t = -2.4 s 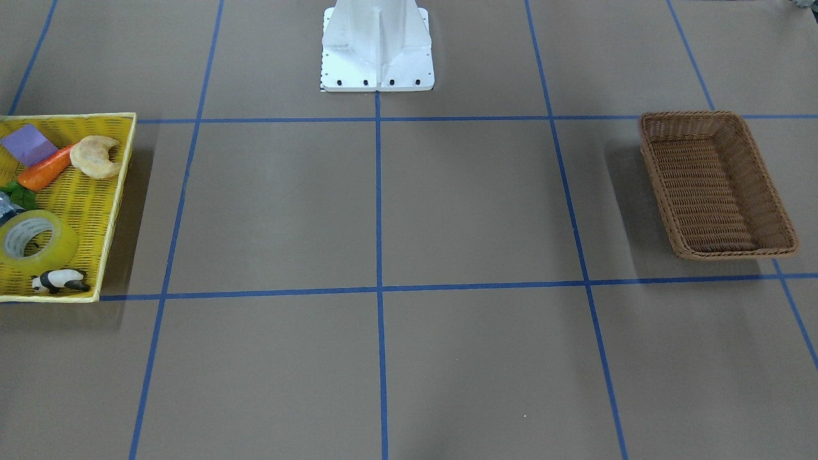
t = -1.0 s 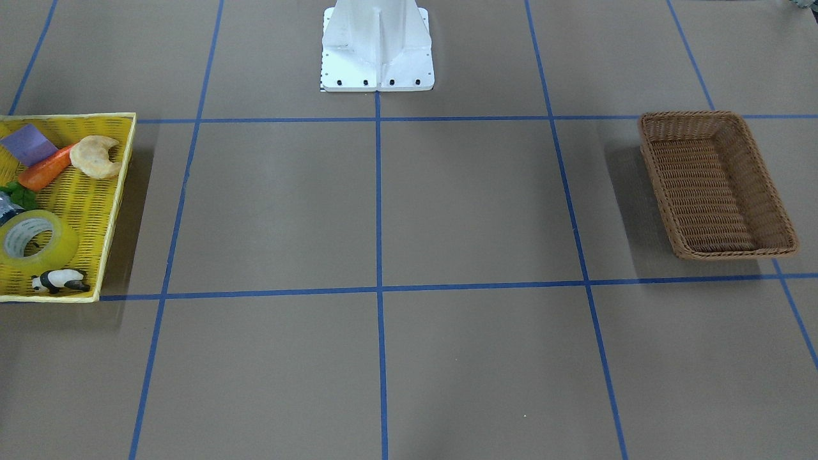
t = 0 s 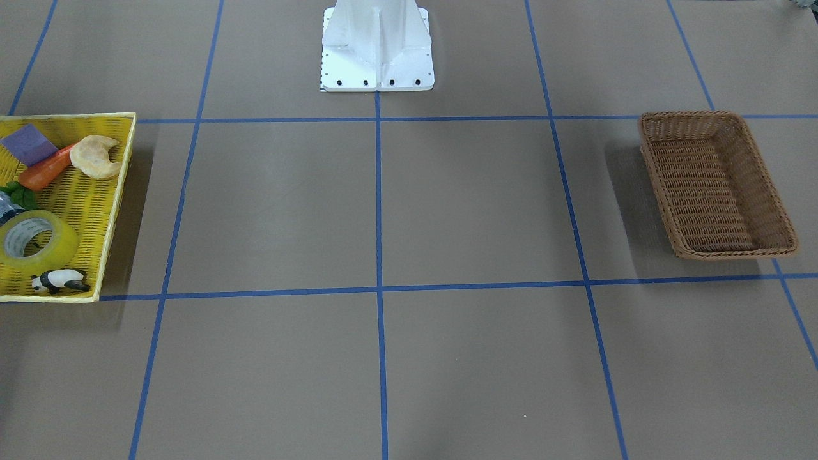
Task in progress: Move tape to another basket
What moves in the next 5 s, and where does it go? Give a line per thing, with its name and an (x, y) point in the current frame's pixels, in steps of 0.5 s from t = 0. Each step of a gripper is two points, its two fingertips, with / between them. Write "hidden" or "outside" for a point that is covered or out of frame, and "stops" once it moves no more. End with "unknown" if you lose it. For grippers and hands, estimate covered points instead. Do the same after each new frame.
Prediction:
yellow tape roll: (37, 240) (37, 240) (37, 240) (36, 241) (33, 248) (29, 254) (56, 266) (118, 269) (194, 256) (259, 233) (304, 218)
robot's left gripper: outside outside outside outside outside outside outside outside outside outside/(810, 182) outside/(774, 227)
robot's right gripper: outside (27, 242)/outside (26, 243)/outside (27, 249)/(9, 257) (13, 253)/(1, 258) (1, 260)/outside (30, 282)/(18, 288) (91, 284)/(79, 291) (185, 266)/(173, 273) (252, 239)/(241, 245) (284, 228)/(273, 234)

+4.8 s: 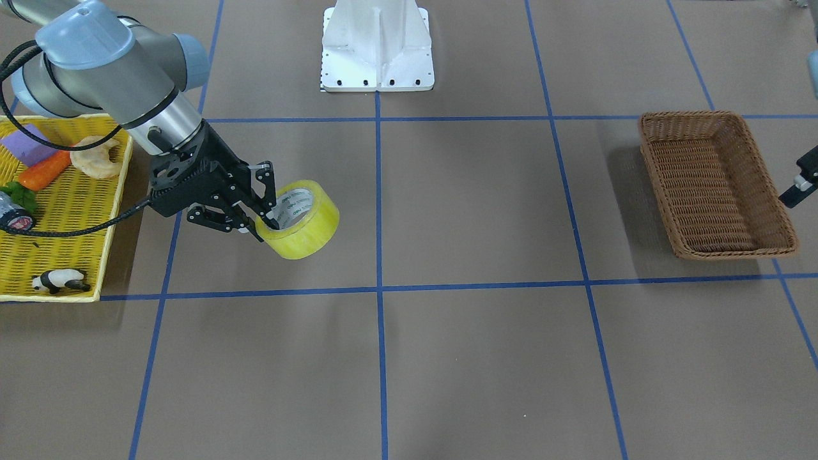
yellow tape roll: (298, 220) (312, 215) (326, 209) (344, 196) (369, 184) (384, 177) (400, 170) (409, 164) (411, 157) (413, 151) (415, 152)
robot's left gripper: outside/(786, 204) (801, 263)/(744, 251) (662, 272)/(609, 257) (557, 226)/(514, 197) (490, 181)/(455, 142) (467, 173)/(433, 134) (454, 176)/(420, 137) (453, 177)/(419, 138) (446, 175)/(420, 146) (437, 168)/(417, 146) (437, 168)/(417, 146)
robot's right gripper: (278, 231)/(267, 237) (294, 225)/(283, 232) (307, 220)/(297, 226) (327, 207)/(317, 214) (351, 196)/(341, 204) (378, 188)/(368, 196) (387, 181)/(377, 189) (392, 175)/(382, 183) (406, 164)/(385, 180) (416, 153)/(386, 176) (399, 147)/(364, 176)

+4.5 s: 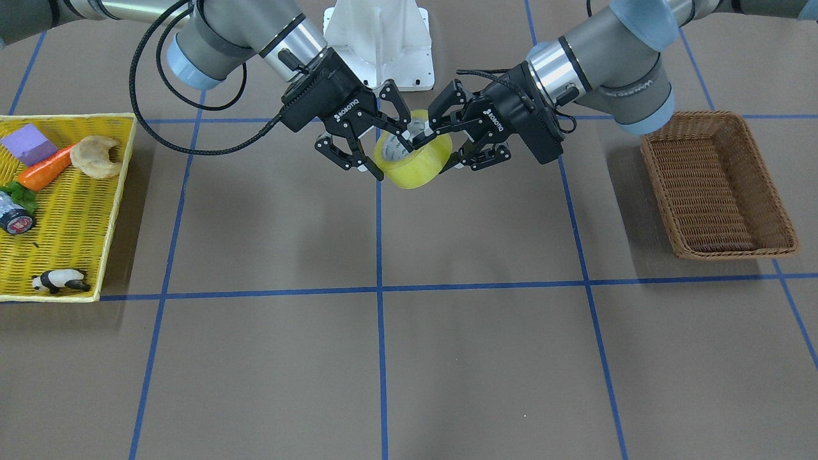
yellow tape roll: (413, 151) (415, 152) (417, 153) (468, 159) (562, 163) (657, 166) (725, 170) (745, 172) (755, 184) (751, 195) (747, 205)
robot's left gripper: (437, 168)/(416, 146) (437, 168)/(417, 146) (441, 171)/(421, 150) (473, 184)/(453, 163) (592, 198)/(572, 177) (708, 187)/(688, 168) (757, 181)/(735, 164) (772, 184)/(751, 169) (782, 194)/(759, 180) stops
robot's right gripper: (416, 153)/(386, 176) (399, 147)/(364, 176) (379, 139)/(337, 173) (333, 178)/(287, 201) (229, 238)/(171, 250) (97, 249)/(30, 265) outside outside stops

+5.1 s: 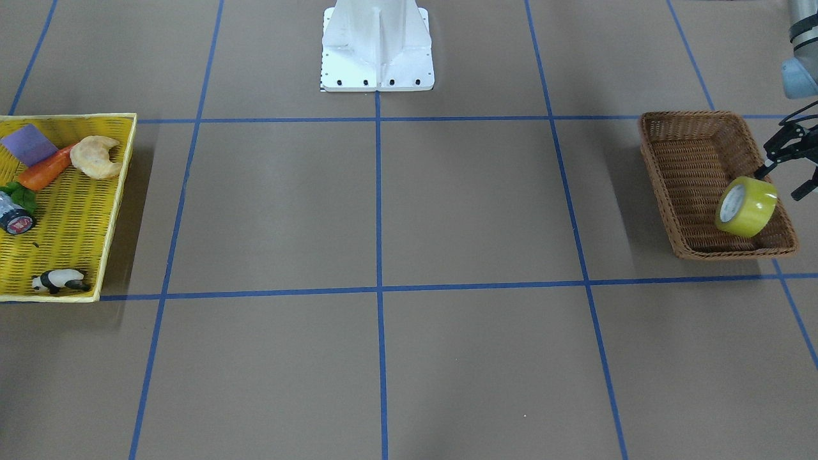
robot's left gripper: (788, 200)/(759, 183) (800, 211)/(758, 188) outside/(794, 197) outside outside outside outside stops

